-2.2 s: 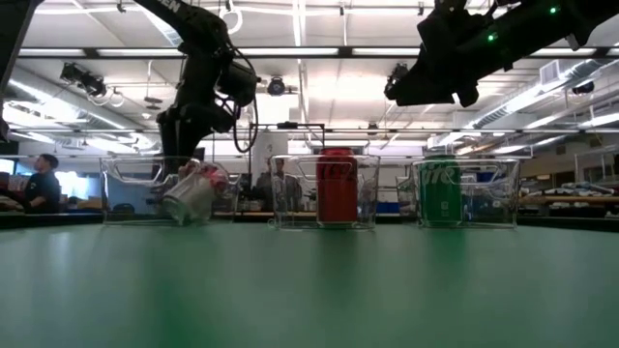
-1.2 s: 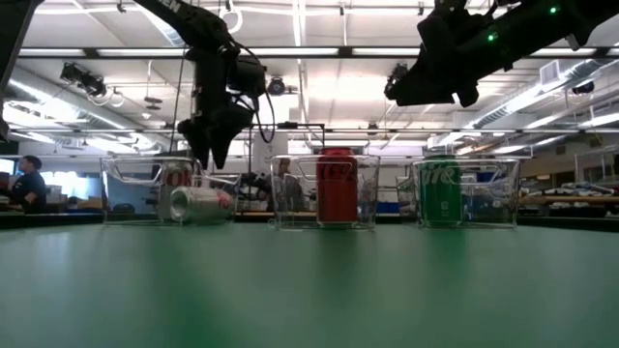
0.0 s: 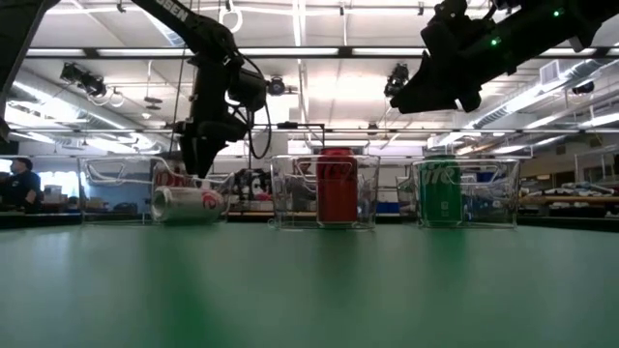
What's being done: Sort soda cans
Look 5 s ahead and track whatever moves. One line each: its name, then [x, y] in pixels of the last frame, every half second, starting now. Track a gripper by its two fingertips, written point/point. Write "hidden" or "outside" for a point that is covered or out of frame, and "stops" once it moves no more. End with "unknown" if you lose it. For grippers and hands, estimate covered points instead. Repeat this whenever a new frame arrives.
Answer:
silver Diet Coke can: [188, 205] [188, 205] [187, 205] [187, 205] [185, 205] [182, 205] [182, 205] [176, 204] [171, 204] stops
robot's left gripper: [188, 173]/[199, 178] [196, 154]/[208, 159] [192, 168]/[203, 170] [182, 190]/[192, 195] [185, 196]/[196, 199] [179, 195]/[190, 200] [180, 204]/[188, 210] [168, 187]/[171, 189] [162, 184]/[166, 186] [165, 183]/[172, 188] [146, 195]/[151, 203]

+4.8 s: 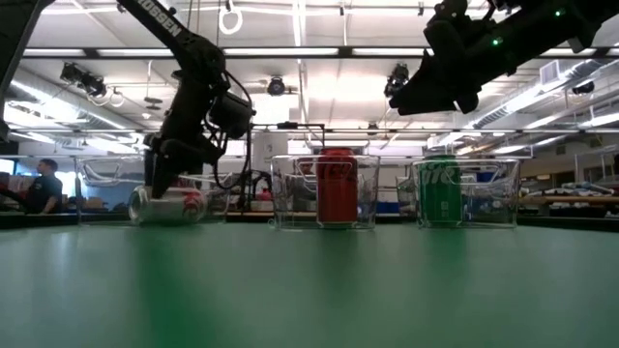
silver Diet Coke can: [167, 205] [169, 205] [170, 205] [171, 205] [172, 205] [185, 205] [184, 205] [162, 204] [145, 204] [139, 204] [138, 204]
robot's left gripper: [143, 196]/[149, 204] [149, 200]/[154, 207] [150, 203]/[156, 209] [149, 206]/[156, 212] [154, 194]/[158, 198] [184, 178]/[191, 181] [182, 200]/[190, 207] [176, 202]/[182, 209] [138, 190]/[138, 195] [160, 180]/[160, 184] [185, 193]/[185, 193]

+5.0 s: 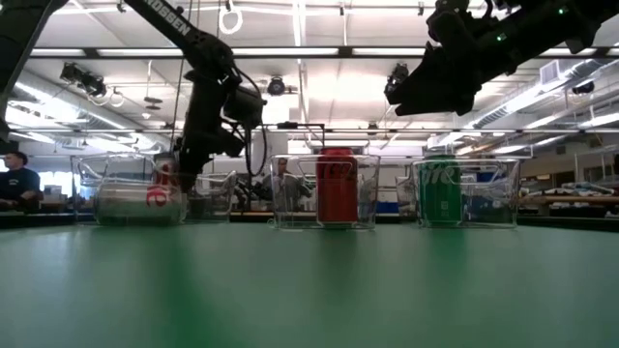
silver Diet Coke can: [138, 204] [108, 204] [107, 204] [100, 204] [98, 204] [97, 204] [93, 201] [86, 194] [92, 204] stops
silver Diet Coke can: [170, 189] [165, 189] [164, 189] [163, 189] [162, 189] [162, 189] [160, 188] stops
clear plastic bin: [154, 190] [141, 190] [138, 190] [136, 190] [134, 189] [134, 189] [132, 189] [124, 189] stops
robot's left gripper: [185, 193]/[185, 193] [162, 187]/[162, 187] [169, 174]/[169, 174] [152, 199]/[152, 199] [147, 162]/[147, 162] [160, 190]/[160, 190] [140, 188]/[140, 188] [126, 155]/[126, 155] [149, 151]/[149, 151] [115, 162]/[117, 167] [94, 191]/[95, 199]

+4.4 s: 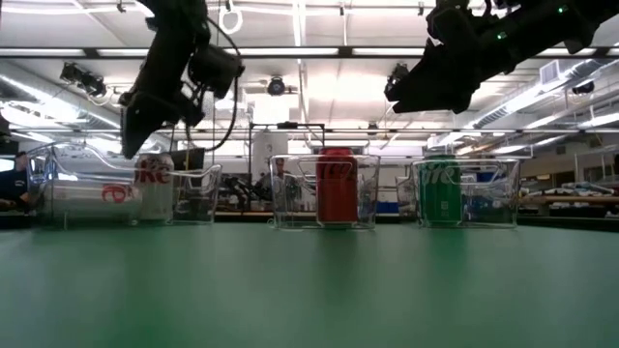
silver Diet Coke can: [92, 204] [95, 204] [98, 204] [101, 204] [97, 204] [93, 204] [90, 204] [112, 203] [134, 202] [147, 201] [153, 201]
silver Diet Coke can: [154, 188] [156, 188] [158, 188] [160, 188] [160, 188] [160, 188] [160, 188] [193, 184] [226, 181] [237, 178] [232, 176]
clear plastic bin: [124, 189] [124, 189] [124, 189] [124, 189] [124, 189] [124, 189] [124, 189] [147, 189] [170, 189] [179, 188] [180, 188]
clear plastic bin: [325, 191] [325, 191] [325, 191] [325, 191] [325, 191] [325, 191] [325, 191] [332, 191] [339, 191] [343, 191] [344, 191]
robot's left gripper: [125, 155]/[128, 158] [94, 188]/[95, 197] [93, 194]/[95, 200] [116, 185]/[119, 192] [101, 182]/[103, 190] [90, 195]/[95, 204] [92, 202]/[96, 210] [108, 198]/[108, 202] [152, 187]/[154, 182] [194, 174]/[195, 162] [206, 139]/[205, 139]
robot's right gripper: [387, 98]/[393, 110] [387, 98]/[393, 110] [387, 96]/[392, 109] [387, 96]/[393, 109] [387, 95]/[392, 109] [388, 95]/[392, 110] [388, 95]/[392, 110] [388, 95]/[392, 110] [384, 81]/[386, 99] [384, 75]/[384, 95] [371, 24]/[371, 49]

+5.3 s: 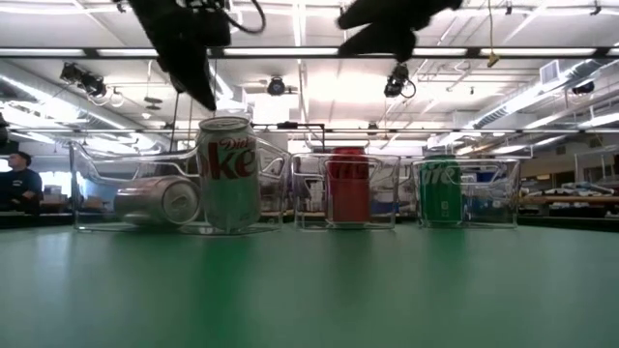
silver Diet Coke can: [157, 201] [169, 202] [180, 202] [185, 202] [185, 202] [185, 202] [186, 202] [187, 202] [187, 202] [188, 202] [193, 202]
silver Diet Coke can: [229, 175] [229, 175] [234, 177] [239, 180] [239, 180] [241, 180] [282, 163] [349, 134] [362, 167] [357, 176] [355, 176]
robot's left gripper: [213, 111]/[213, 111] [187, 107]/[187, 107] [183, 119]/[183, 119] [184, 109]/[184, 109] [179, 130]/[179, 130] [182, 126]/[182, 126] [181, 112]/[181, 112] [173, 119]/[173, 119] [171, 135]/[171, 135] [174, 165]/[174, 165] [172, 183]/[172, 183]
robot's right gripper: [339, 25]/[341, 51] [254, 78]/[265, 91] [235, 123]/[247, 129] [246, 125]/[258, 133] [223, 128]/[244, 142] [221, 159]/[236, 166] [235, 60]/[250, 79] [331, 59]/[340, 74] [338, 138]/[349, 153] [339, 142]/[353, 156] [293, 25]/[306, 56]

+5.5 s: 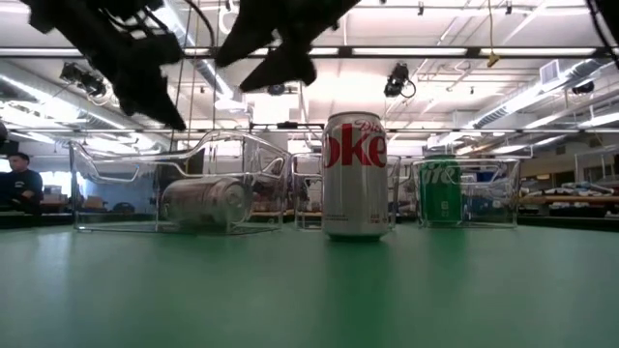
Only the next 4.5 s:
clear plastic bin: [181, 188] [181, 188] [187, 187] [189, 188] [188, 187] [193, 187] stops
robot's left gripper: [185, 133]/[185, 133] [165, 103]/[165, 103] [164, 104]/[164, 104] [165, 102]/[165, 102] [159, 115]/[159, 115] [172, 105]/[173, 105] stops
robot's right gripper: [216, 61]/[240, 87] [187, 156]/[219, 161] [198, 215]/[227, 208] [202, 207]/[218, 208] [198, 186]/[218, 193] [205, 207]/[228, 214] [205, 177]/[222, 187] [207, 196]/[224, 201] [206, 200]/[221, 205] [218, 217]/[229, 220]

